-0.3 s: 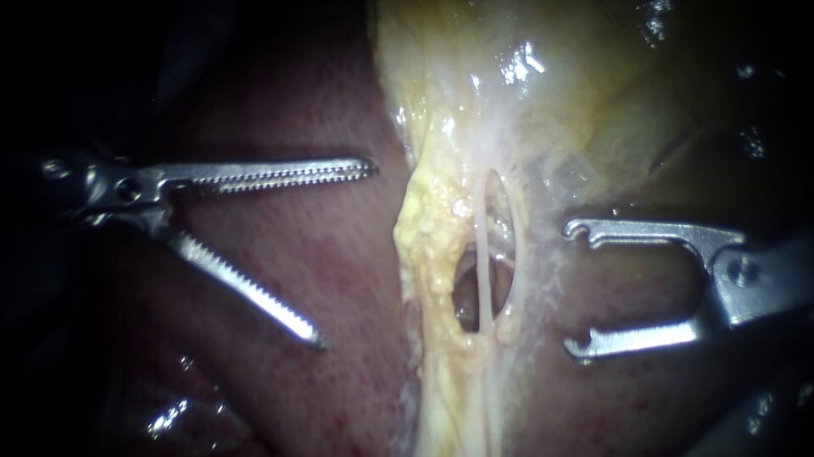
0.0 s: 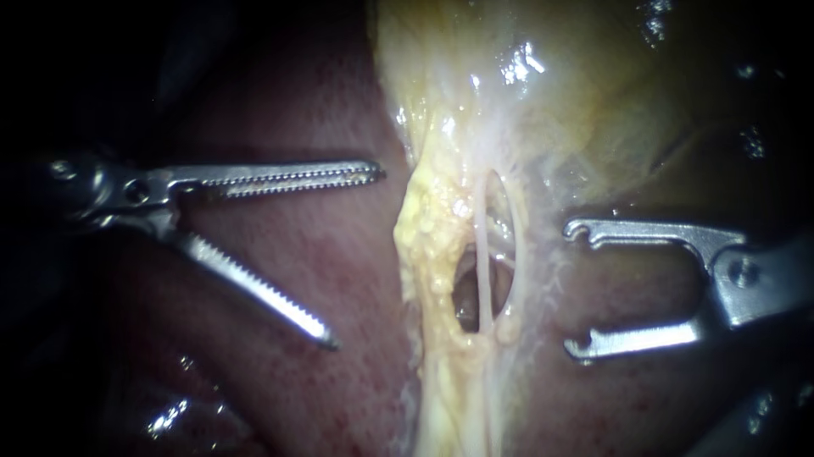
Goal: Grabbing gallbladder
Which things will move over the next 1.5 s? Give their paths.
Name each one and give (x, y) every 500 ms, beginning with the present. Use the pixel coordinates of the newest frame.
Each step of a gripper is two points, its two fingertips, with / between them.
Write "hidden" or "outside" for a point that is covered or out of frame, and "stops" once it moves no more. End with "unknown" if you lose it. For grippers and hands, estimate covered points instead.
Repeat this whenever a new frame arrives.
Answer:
left gripper: (383, 171)/(336, 347) (393, 170)/(360, 323) (426, 187)/(413, 290) (449, 199)/(449, 235)

